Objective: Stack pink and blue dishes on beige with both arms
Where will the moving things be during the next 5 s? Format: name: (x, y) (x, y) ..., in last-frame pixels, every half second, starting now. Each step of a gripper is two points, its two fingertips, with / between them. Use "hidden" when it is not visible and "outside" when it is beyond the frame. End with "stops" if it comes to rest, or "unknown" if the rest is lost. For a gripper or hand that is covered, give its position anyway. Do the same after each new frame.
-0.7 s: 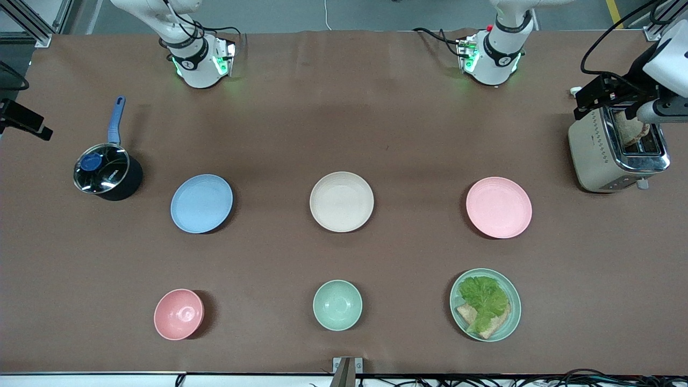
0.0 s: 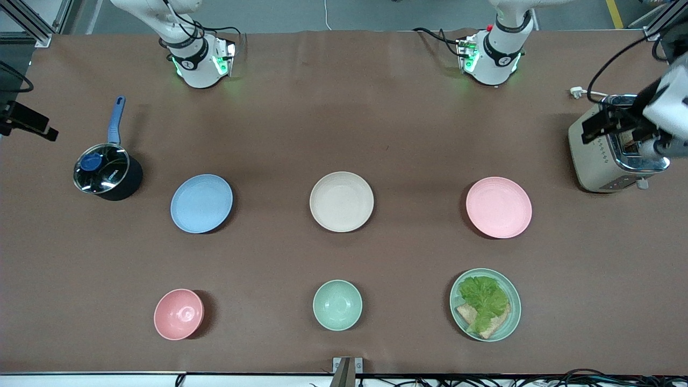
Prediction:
blue plate: (202, 203) (202, 203) (202, 203) (202, 203) (203, 203) (205, 203) (195, 201) (183, 198) (250, 205) (288, 202) (315, 200)
pink plate: (499, 207) (499, 207) (499, 207) (499, 207) (487, 210) (470, 213) (421, 205) (359, 194) (344, 197) stops
robot's left gripper: (585, 139)/(632, 136) (564, 202)/(600, 199) (543, 210)/(566, 210) (527, 212)/(541, 213) (527, 213)/(529, 213) (519, 213)/(520, 213) (437, 200)/(438, 200) (389, 186)/(390, 186) (373, 188)/(375, 188) (367, 196)/(379, 194) (444, 212)/(479, 202)
robot's right gripper: (13, 132)/(55, 137) (85, 192)/(118, 192) (133, 210)/(158, 205) (155, 217)/(175, 210) (170, 215)/(184, 210) (180, 213)/(182, 212) (168, 208)/(169, 207) (152, 202)/(154, 202) (218, 206)/(219, 206) (265, 200)/(267, 200) (293, 194)/(295, 194)

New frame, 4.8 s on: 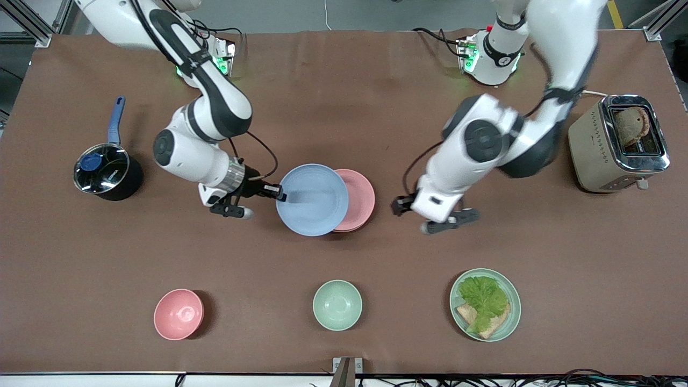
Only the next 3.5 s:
blue plate: (312, 200) (321, 200) (331, 200) (339, 200) stops
robot's left gripper: (399, 212)/(425, 204) (507, 197)/(549, 191) (558, 147)/(608, 147) (571, 121)/(619, 121) (569, 115)/(617, 114) (572, 114)/(620, 113) stops
robot's right gripper: (282, 198)/(284, 198) (302, 195)/(303, 196) (308, 195)/(310, 196) (305, 198)/(314, 199) (255, 196)/(281, 195) (112, 166)/(148, 172) (11, 139)/(54, 146) outside/(42, 138)

